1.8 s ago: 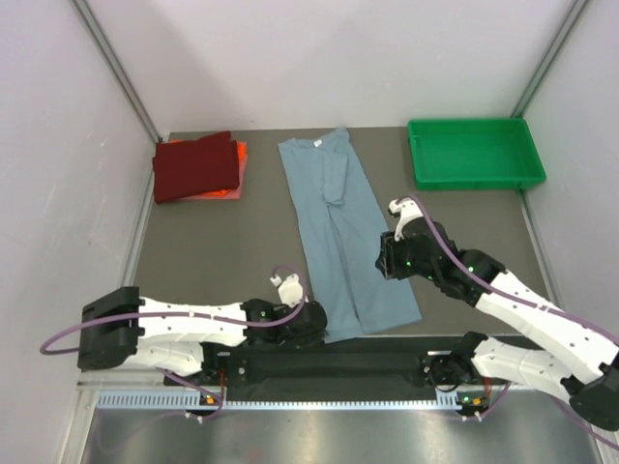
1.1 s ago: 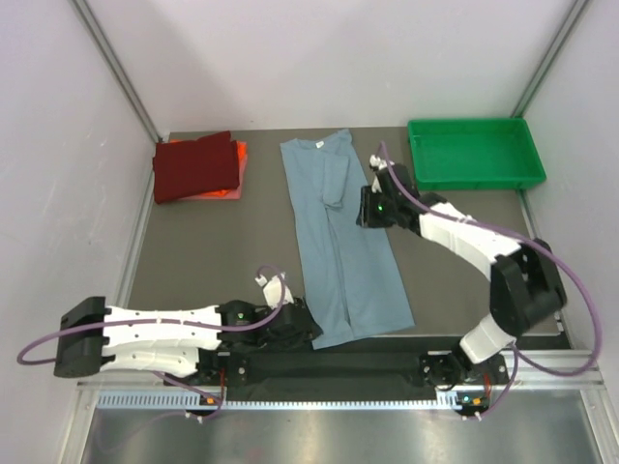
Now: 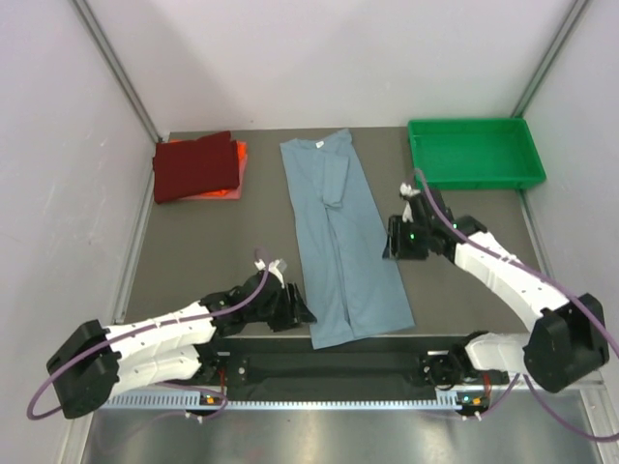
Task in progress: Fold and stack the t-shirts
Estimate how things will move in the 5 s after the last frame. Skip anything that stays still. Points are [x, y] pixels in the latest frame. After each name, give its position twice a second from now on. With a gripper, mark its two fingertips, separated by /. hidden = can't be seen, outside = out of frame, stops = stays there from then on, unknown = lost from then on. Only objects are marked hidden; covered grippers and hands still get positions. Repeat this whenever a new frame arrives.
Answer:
blue-grey t-shirt: [343, 244] [343, 244] [343, 244] [343, 244] [343, 244] [343, 244] [342, 241] [340, 227] [337, 208] [335, 200] [335, 198]
robot's left gripper: [302, 324]/[315, 320] [299, 339]/[312, 335] [303, 346]/[315, 341] [307, 345]/[318, 340] [315, 348]/[323, 344] [319, 345]/[319, 345] [320, 334]/[320, 334] [314, 307]/[314, 307] [309, 249]/[309, 249] [299, 224]/[299, 224] [302, 214]/[302, 214]
robot's right gripper: [386, 256]/[398, 256] [399, 301]/[415, 303] [403, 313]/[418, 316] [403, 320]/[415, 322] [404, 320]/[416, 323] [408, 321]/[410, 321] [407, 310]/[407, 310] [401, 285]/[401, 285] [384, 225]/[384, 225] [376, 196]/[376, 196] [377, 196]/[377, 196]

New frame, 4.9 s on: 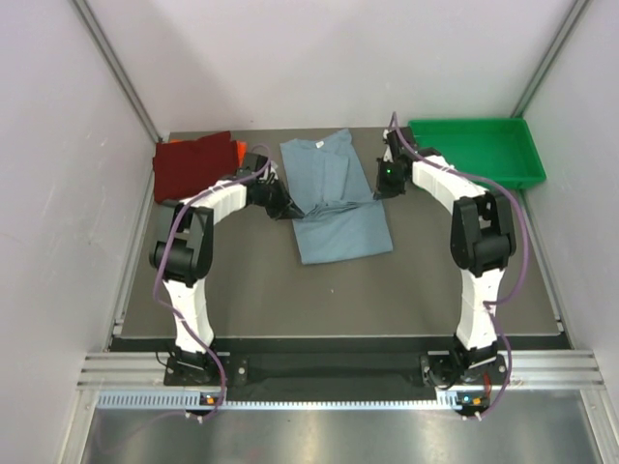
robot's left gripper: [303, 215]/[303, 215] [299, 206]/[299, 206] [294, 208]/[294, 208] [297, 200]/[297, 200] [285, 197]/[291, 191] [315, 209]/[316, 208] [307, 205]/[308, 204] [294, 200]/[297, 198] [287, 202]/[294, 199] [288, 195]/[296, 193] [292, 197]/[295, 196]
robot's right gripper: [377, 197]/[377, 197] [373, 193]/[373, 193] [372, 191]/[372, 191] [372, 188]/[372, 188] [376, 183]/[383, 184] [375, 198]/[375, 198] [369, 195]/[369, 195] [366, 185]/[367, 185] [367, 182]/[371, 182] [366, 188]/[370, 188] [366, 188]/[367, 188]

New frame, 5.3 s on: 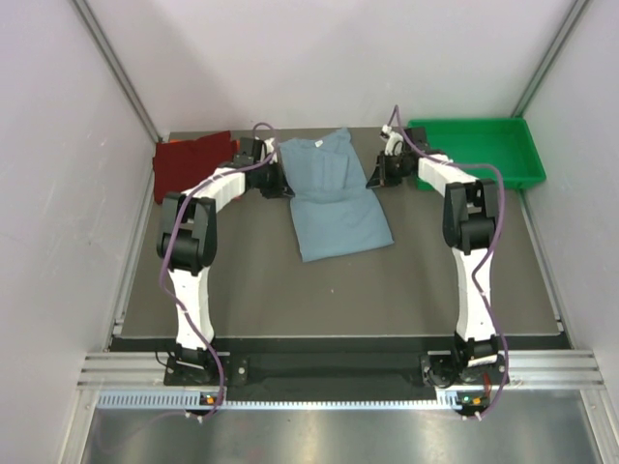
blue-grey t-shirt: [334, 196] [334, 196] [334, 196] [334, 196] [334, 196] [334, 196] [334, 196] [334, 196] [334, 196] [336, 208] [342, 224]
robot's left gripper: [293, 195]/[293, 195] [286, 195]/[286, 195] [288, 197]/[288, 196] [277, 202]/[285, 198] [292, 250]/[303, 245] [295, 256]/[305, 251] [295, 259]/[307, 252] [297, 261]/[307, 255] [303, 261]/[309, 257] [300, 264]/[300, 264] [283, 295]/[289, 292]
robot's right gripper: [368, 187]/[368, 187] [369, 182]/[369, 182] [368, 179]/[369, 179] [374, 182]/[386, 184] [385, 221]/[398, 223] [387, 239]/[398, 241] [391, 248]/[391, 248] [390, 246]/[397, 247] [387, 238]/[395, 239] [394, 253]/[394, 253] [400, 285]/[400, 285]

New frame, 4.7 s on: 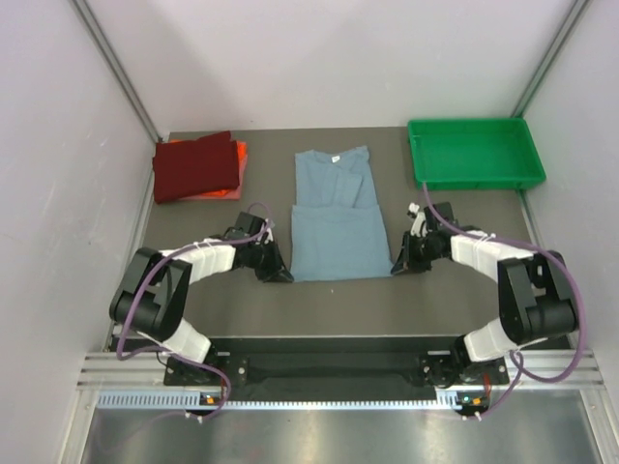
blue-grey t-shirt: [339, 218] [344, 230] [344, 230] [344, 230] [344, 230] [344, 226] [342, 210] [341, 196] [339, 184] stops
robot's left gripper: [292, 280]/[292, 280] [279, 301]/[287, 296] [292, 301]/[302, 296] [307, 299]/[315, 295] [304, 298]/[304, 298] [302, 287]/[302, 287] [305, 243]/[305, 243] [297, 184]/[297, 184] [303, 153]/[303, 153] [294, 155]/[298, 152] [307, 160]/[313, 159]
robot's right gripper: [395, 272]/[395, 272] [399, 287]/[403, 288] [398, 288]/[404, 289] [399, 287]/[402, 288] [402, 287]/[402, 287] [402, 282]/[402, 282] [403, 243]/[403, 243] [386, 171]/[386, 171] [370, 145]/[370, 145] [373, 146]/[377, 148] [371, 160]/[375, 161]

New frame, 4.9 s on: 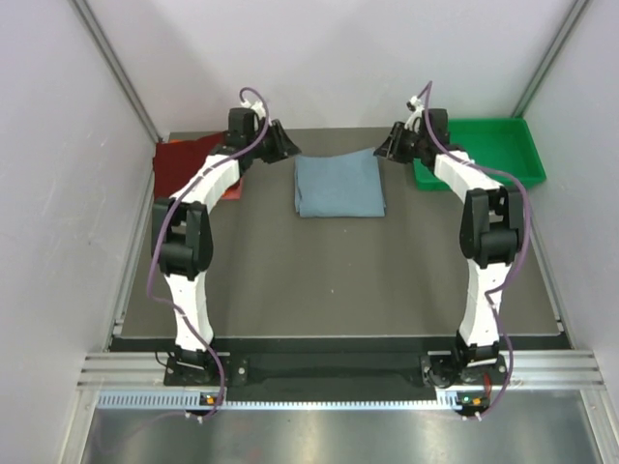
blue-grey t-shirt: [339, 185] [339, 185] [339, 185] [339, 185] [339, 186] [339, 198] [337, 214] stops
robot's left gripper: [295, 155]/[301, 152] [311, 192]/[317, 190] [302, 185]/[309, 182] [293, 212]/[302, 210] [301, 219]/[301, 219] [296, 230]/[296, 230] [282, 250]/[291, 248] [290, 185]/[300, 184] [292, 189]/[302, 189] [300, 186]/[300, 186] [298, 187]/[298, 187]
robot's right gripper: [374, 155]/[378, 156] [370, 185]/[373, 186] [371, 186]/[378, 187] [374, 207]/[386, 209] [381, 214]/[381, 214] [385, 230]/[385, 230] [390, 255]/[397, 256] [377, 195]/[388, 196] [374, 197]/[384, 198] [379, 187]/[380, 187] [381, 189]/[381, 189]

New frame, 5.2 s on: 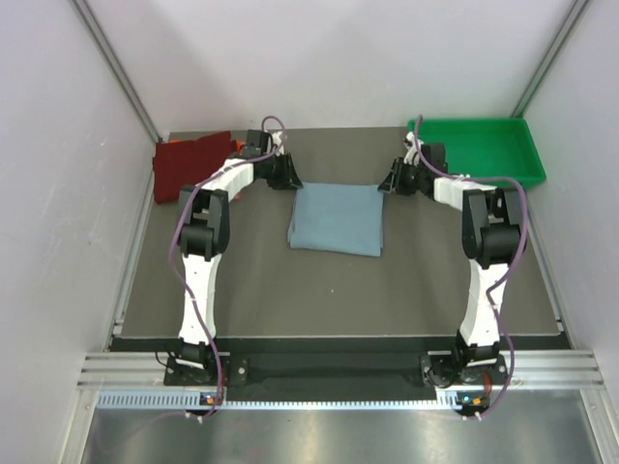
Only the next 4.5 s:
robot's left gripper: [295, 188]/[301, 186] [279, 170]/[287, 168] [315, 228]/[320, 225] [310, 237]/[316, 235] [307, 230]/[314, 227] [303, 241]/[310, 238] [298, 219]/[307, 215] [294, 236]/[303, 233] [306, 194]/[315, 192] [298, 192]/[307, 188]
robot's right gripper: [379, 188]/[383, 189] [383, 175]/[384, 176] [340, 226]/[340, 226] [335, 246]/[335, 246] [338, 242]/[338, 242] [334, 238]/[334, 238] [339, 230]/[339, 230] [348, 225]/[348, 225] [362, 199]/[362, 199] [374, 195]/[374, 195]

